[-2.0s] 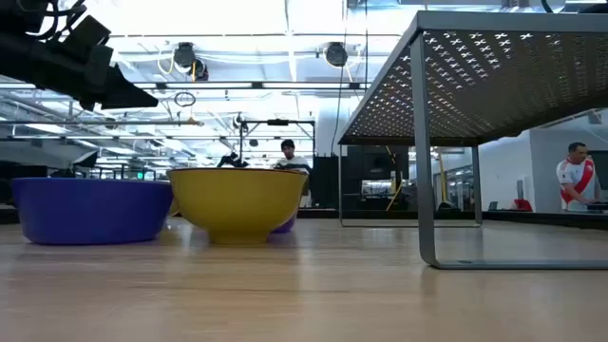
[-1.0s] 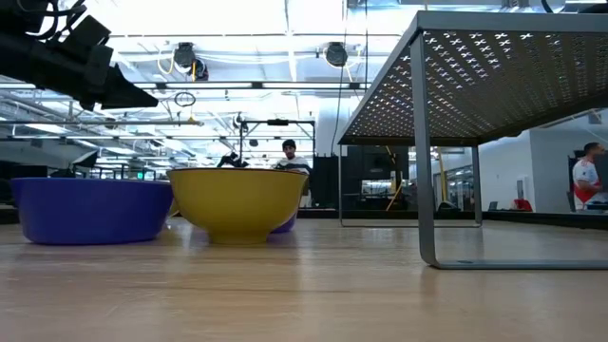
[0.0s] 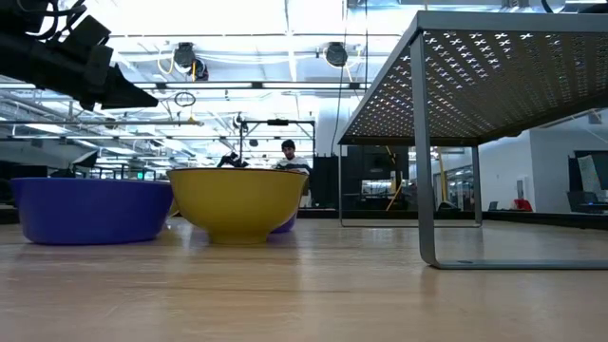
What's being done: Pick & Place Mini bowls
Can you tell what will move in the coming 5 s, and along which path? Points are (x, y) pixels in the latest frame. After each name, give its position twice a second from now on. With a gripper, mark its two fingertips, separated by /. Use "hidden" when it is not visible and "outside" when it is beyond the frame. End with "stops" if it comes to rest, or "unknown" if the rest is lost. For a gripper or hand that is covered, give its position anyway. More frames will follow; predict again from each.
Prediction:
robot's left gripper: (160, 103)/(160, 103) (160, 103)/(160, 103) (160, 103)/(160, 103) (160, 103)/(160, 103) (162, 101)/(162, 99) (158, 107)/(159, 104) (128, 161)/(142, 158) (113, 191)/(127, 192) (114, 192)/(130, 191) (106, 199)/(122, 198) (117, 199)/(132, 198)

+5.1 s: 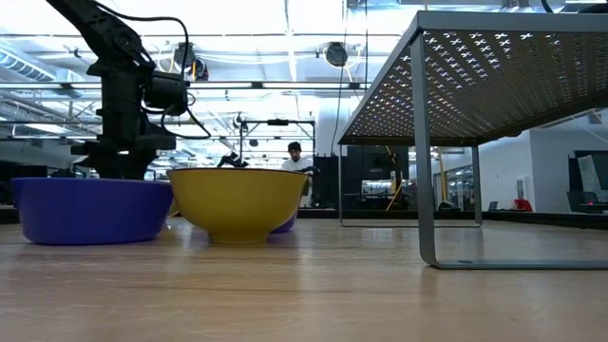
robot's left gripper: (117, 199)/(132, 198) (116, 198)/(130, 199) (116, 198)/(130, 199) (107, 212)/(122, 214) (117, 212)/(132, 213) (125, 210)/(138, 210) (131, 206)/(144, 206) (131, 206)/(144, 206) (130, 206)/(142, 206) (133, 205)/(145, 206) (138, 205)/(150, 205)

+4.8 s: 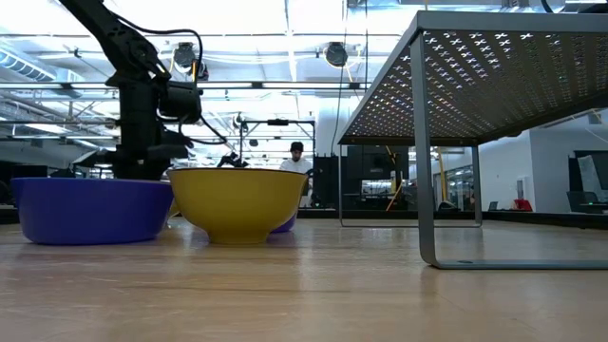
small yellow bowl with patterned interior: (156, 204) (156, 204) (156, 204) (175, 155) (242, 52) (314, 14) (352, 34) (356, 54) (352, 68) (351, 70) (347, 73)
robot's left gripper: (137, 205)/(149, 205) (139, 205)/(151, 205) (140, 205)/(150, 205) (156, 168)/(157, 169) (244, 27)/(245, 27) outside (344, 19)/(345, 20) (348, 34)/(349, 34) (341, 44)/(342, 45) (341, 46)/(341, 47) (337, 47)/(337, 48)
robot's right gripper: (453, 125)/(455, 130) (453, 125)/(455, 130) (453, 125)/(455, 130) (453, 126)/(455, 131) (453, 126)/(455, 131) (453, 126)/(455, 131) (456, 105)/(457, 112) (445, 79)/(446, 85) (402, 85)/(411, 89) (404, 98)/(413, 102) (404, 98)/(413, 102)

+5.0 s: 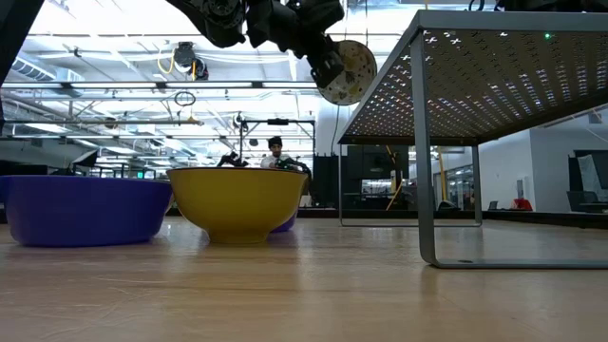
small yellow bowl with patterned interior: (347, 73) (326, 60) (340, 41) (326, 61) (309, 66) (262, 70) (249, 64) (277, 68) (293, 64) (300, 56) (307, 47)
robot's left gripper: (337, 47)/(337, 48) (318, 33)/(318, 34) (336, 13)/(336, 13) (324, 33)/(324, 34) (307, 38)/(307, 39) (250, 55)/(251, 56) (240, 52)/(240, 52) (275, 51)/(275, 51) (280, 41)/(281, 42) (289, 23)/(289, 23) (289, 19)/(290, 20)
robot's right gripper: (404, 98)/(413, 102) (409, 75)/(418, 79) (405, 69)/(408, 70) (389, 67)/(400, 59) (390, 75)/(401, 65) (390, 72)/(402, 63) (380, 64)/(391, 60) (337, 65)/(353, 58) (318, 48)/(332, 50) (317, 66)/(333, 66) (327, 61)/(332, 61)

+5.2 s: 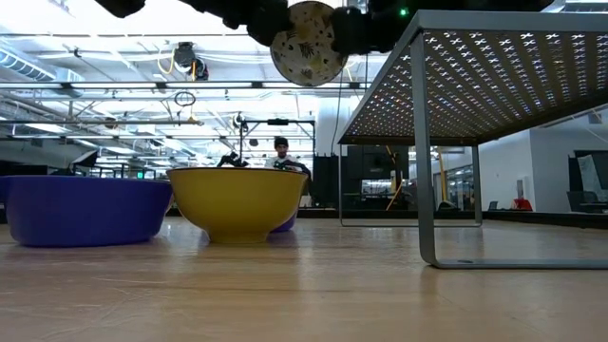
small yellow bowl with patterned interior: (310, 44) (342, 37) (369, 9) (404, 23) (436, 26) (447, 38) (448, 50) (449, 59) (450, 66) stops
robot's left gripper: (288, 18)/(293, 22) (281, 8)/(295, 16) (264, 36)/(267, 33) (239, 56)/(234, 48) (199, 44)/(192, 31) (199, 46)/(192, 33) (199, 50)/(192, 37) stops
robot's right gripper: (330, 61)/(332, 60) (357, 38)/(357, 38) (380, 24)/(380, 24) (416, 70)/(416, 70) (444, 68)/(444, 68) (456, 80)/(456, 80) (462, 104)/(462, 104) (461, 112)/(461, 112) (469, 114)/(469, 114) (469, 117)/(469, 117) (474, 124)/(474, 124)

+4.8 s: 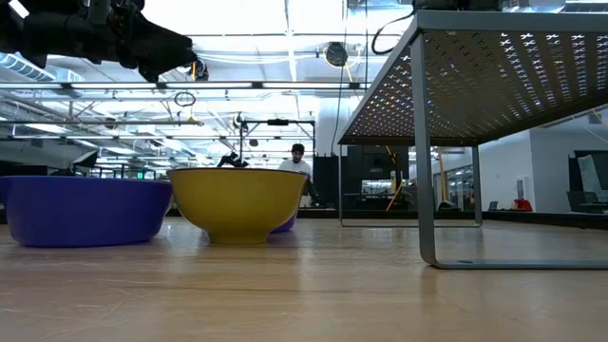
robot's right gripper: (473, 120)/(473, 120) (471, 125)/(472, 126) (465, 124)/(467, 127) (465, 116)/(468, 125) (474, 104)/(477, 114) (493, 86)/(495, 96) outside outside outside outside outside

